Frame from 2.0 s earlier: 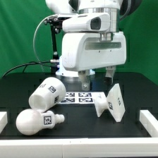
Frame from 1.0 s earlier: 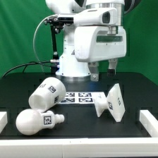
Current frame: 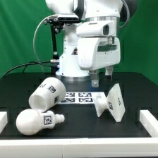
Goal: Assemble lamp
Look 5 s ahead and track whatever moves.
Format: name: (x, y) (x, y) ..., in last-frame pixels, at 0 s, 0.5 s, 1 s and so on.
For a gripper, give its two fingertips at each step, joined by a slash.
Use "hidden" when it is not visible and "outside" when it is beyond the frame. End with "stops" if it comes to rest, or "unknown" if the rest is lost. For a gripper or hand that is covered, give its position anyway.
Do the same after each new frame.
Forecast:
white lamp base: (111, 103) (111, 103) (111, 103) (112, 103) (112, 103) (113, 102) (114, 99) (116, 99) (117, 98) (118, 96) (119, 95)
gripper: (98, 86)/(107, 82) (99, 88)/(108, 84) (100, 102)/(108, 96) (102, 108)/(109, 102) (104, 106)/(107, 104) (104, 106)/(107, 104) (106, 103)/(109, 100) (108, 102)/(112, 99) (104, 101)/(106, 98) (105, 102)/(101, 99) (118, 99)/(108, 96)

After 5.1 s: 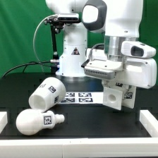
white lamp base: (119, 95) (114, 94) (113, 94) (113, 95) (114, 97) stops
gripper: (120, 98)/(110, 96) (117, 99)/(106, 97) (121, 99)/(111, 97) (121, 102)/(111, 101) (127, 104)/(104, 100) (128, 94)/(103, 88) (131, 87)/(105, 82) (131, 87)/(114, 83) (127, 88)/(119, 84) (122, 88)/(130, 86) (122, 90)/(143, 89)

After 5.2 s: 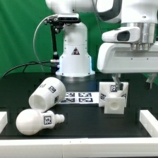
white lamp base: (114, 97) (114, 97) (114, 97) (114, 97) (114, 97) (114, 97) (114, 97) (114, 97) (114, 97) (115, 94) (117, 88)
gripper: (122, 90)/(146, 88) (108, 93)/(136, 94) (110, 93)/(137, 95) (109, 89)/(137, 90) (105, 92)/(132, 93) (106, 96)/(133, 97) (103, 99)/(129, 101) (102, 101)/(127, 103) (103, 104)/(127, 106) (106, 104)/(124, 106) (109, 88)/(130, 87)

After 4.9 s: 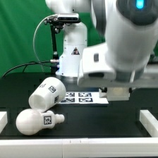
white lamp base: (116, 87) (121, 92) (127, 98) (133, 104) (121, 119) (128, 124) (134, 127) stops
gripper: (107, 92)/(127, 92) (114, 84)/(136, 83) (126, 90)/(151, 88) (124, 95)/(148, 92) (107, 113)/(131, 111) (114, 121)/(138, 119) (125, 123)/(149, 120) (122, 123)/(152, 119) (121, 123)/(153, 119) (114, 108)/(146, 105) (106, 100)/(139, 97)

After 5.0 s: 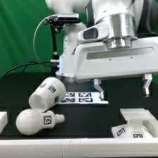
gripper: (106, 100)/(139, 97) (105, 100)/(138, 97) (55, 101)/(87, 100) (51, 103)/(82, 103) (30, 103)/(57, 106) (22, 104)/(47, 106) (15, 104)/(36, 106) (20, 103)/(36, 109) (19, 105)/(34, 112) (20, 110)/(31, 118) (20, 111)/(31, 120)

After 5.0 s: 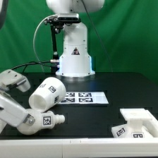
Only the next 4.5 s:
white lamp bulb: (37, 121) (38, 121) (38, 120) (38, 118) (40, 113) (44, 114) (44, 114) (46, 113) (51, 113) (57, 113)
white lamp shade: (48, 94) (48, 94) (48, 94) (48, 94) (48, 94) (48, 94) (48, 94) (47, 94) (43, 94) (36, 93)
gripper: (20, 111)/(31, 120) (20, 118)/(30, 127) (22, 121)/(30, 129) (23, 117)/(30, 126) (21, 114)/(30, 123) (20, 114)/(31, 124) (24, 112)/(35, 123) (28, 112)/(37, 121) (31, 115)/(33, 117) (32, 116)/(32, 116)

